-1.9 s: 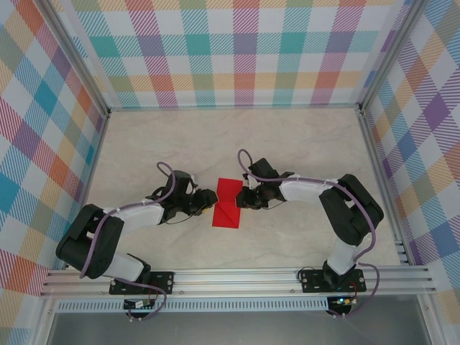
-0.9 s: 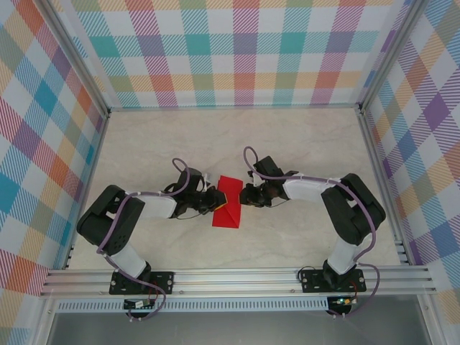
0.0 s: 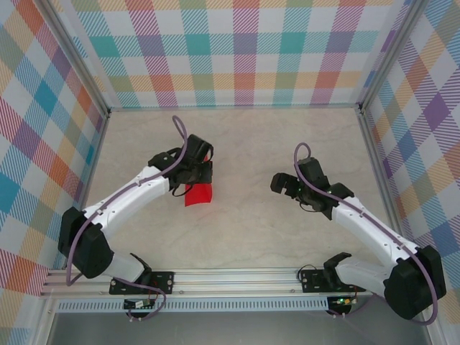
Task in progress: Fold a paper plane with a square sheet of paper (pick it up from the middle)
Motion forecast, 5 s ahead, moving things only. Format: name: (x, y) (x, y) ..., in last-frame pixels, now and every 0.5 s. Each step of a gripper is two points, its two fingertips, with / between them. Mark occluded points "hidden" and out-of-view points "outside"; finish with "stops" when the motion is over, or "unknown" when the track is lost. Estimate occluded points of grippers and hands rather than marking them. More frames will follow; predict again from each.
red folded paper: (199, 179) (198, 177) (211, 182) (223, 188) (226, 189) (226, 189) (228, 193) (239, 203) stops
robot's left gripper: (204, 173)/(204, 173) (205, 175)/(205, 175) (221, 186)/(222, 187) (233, 188)/(246, 191) (206, 180)/(229, 177) (167, 205)/(190, 193) (167, 203)/(189, 191) (181, 198)/(199, 187) (226, 193)/(233, 189) (231, 196)/(236, 194) (230, 197)/(234, 195)
robot's right gripper: (276, 183)/(300, 191) (285, 186)/(309, 196) (293, 188)/(317, 199) (294, 188)/(318, 200) (265, 189)/(285, 197) (211, 180)/(229, 184) (205, 184)/(222, 186) (220, 202)/(238, 200) (247, 201)/(265, 209) (245, 212)/(259, 222) (245, 216)/(254, 224)

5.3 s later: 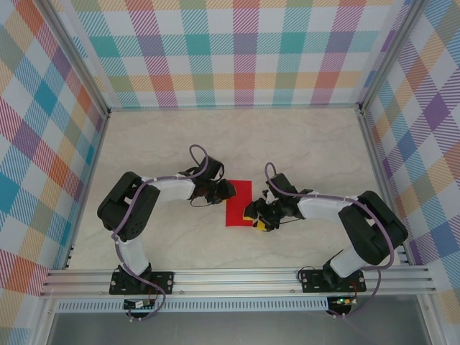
robot's left gripper: (230, 197)/(234, 195) (230, 197)/(234, 195) (230, 197)/(234, 195) (230, 198)/(234, 195) (229, 195)/(234, 192) (218, 203)/(223, 201) (223, 209)/(226, 208) (229, 213)/(233, 212) (231, 217)/(234, 216) stops
robot's right gripper: (244, 218)/(253, 226) (246, 219)/(252, 224) (248, 218)/(248, 218) (239, 208)/(239, 208) (236, 207)/(236, 207) (233, 205)/(233, 205) stops

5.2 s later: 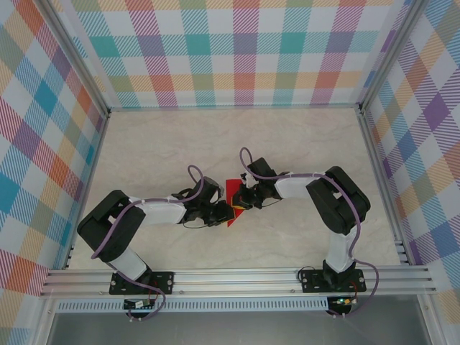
robot's left gripper: (231, 219)/(234, 218) (230, 218)/(233, 217) (227, 211)/(231, 210) (228, 212)/(231, 211) (229, 213)/(231, 213) (229, 213)/(232, 212) (229, 213)/(232, 212) (229, 213)/(230, 212) (229, 213)/(230, 213) (230, 207)/(232, 207) (231, 202)/(232, 202)
robot's right gripper: (232, 206)/(232, 206) (232, 206)/(232, 206) (232, 206)/(232, 206) (231, 204)/(231, 204) (231, 204)/(231, 204) (232, 205)/(232, 205) (232, 205)/(232, 205) (234, 195)/(239, 197) (236, 204)/(237, 204) stops

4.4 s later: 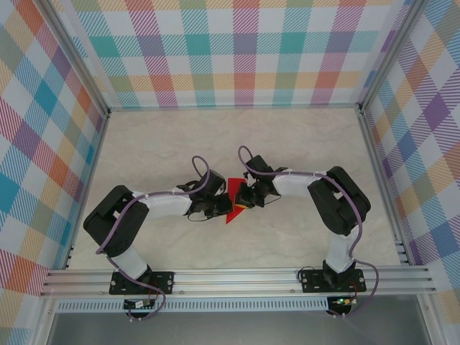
robot's right gripper: (237, 204)/(238, 204) (237, 205)/(237, 205) (236, 205)/(236, 205) (237, 204)/(237, 204) (239, 207)/(239, 207) (243, 203)/(243, 203) (247, 200)/(247, 200) (252, 197)/(252, 197) (240, 212)/(240, 212) (233, 215)/(233, 215) (233, 216)/(233, 216)

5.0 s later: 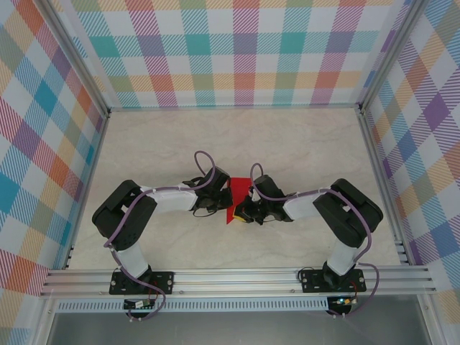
robot's left gripper: (229, 203)/(229, 203) (229, 203)/(229, 203) (229, 203)/(229, 203) (229, 203)/(229, 203) (229, 203)/(229, 203) (229, 204)/(230, 204) (229, 214)/(231, 213) (234, 217)/(235, 217) (233, 219)/(234, 218) (232, 222)/(232, 221) (227, 226)/(228, 226)
robot's right gripper: (233, 216)/(233, 216) (228, 219)/(228, 219) (226, 221)/(227, 221) (227, 222)/(227, 222) (238, 206)/(238, 206) stops

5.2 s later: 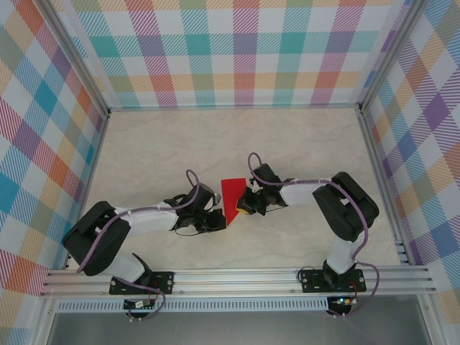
robot's left gripper: (225, 227)/(226, 227) (229, 219)/(230, 219) (230, 221)/(230, 221) (230, 221)/(230, 221) (229, 221)/(229, 221) (229, 221)/(229, 221) (228, 222)/(228, 222) (221, 211)/(226, 210) (222, 206)/(224, 206) (212, 202)/(219, 200) (224, 205)/(228, 204)
robot's right gripper: (238, 209)/(238, 209) (238, 209)/(238, 209) (240, 208)/(240, 208) (235, 210)/(235, 210) (235, 213)/(235, 213) (240, 205)/(240, 205) (252, 195)/(252, 195) (253, 191)/(264, 197) (234, 185)/(246, 189) (228, 184)/(240, 189) (239, 186)/(254, 193)

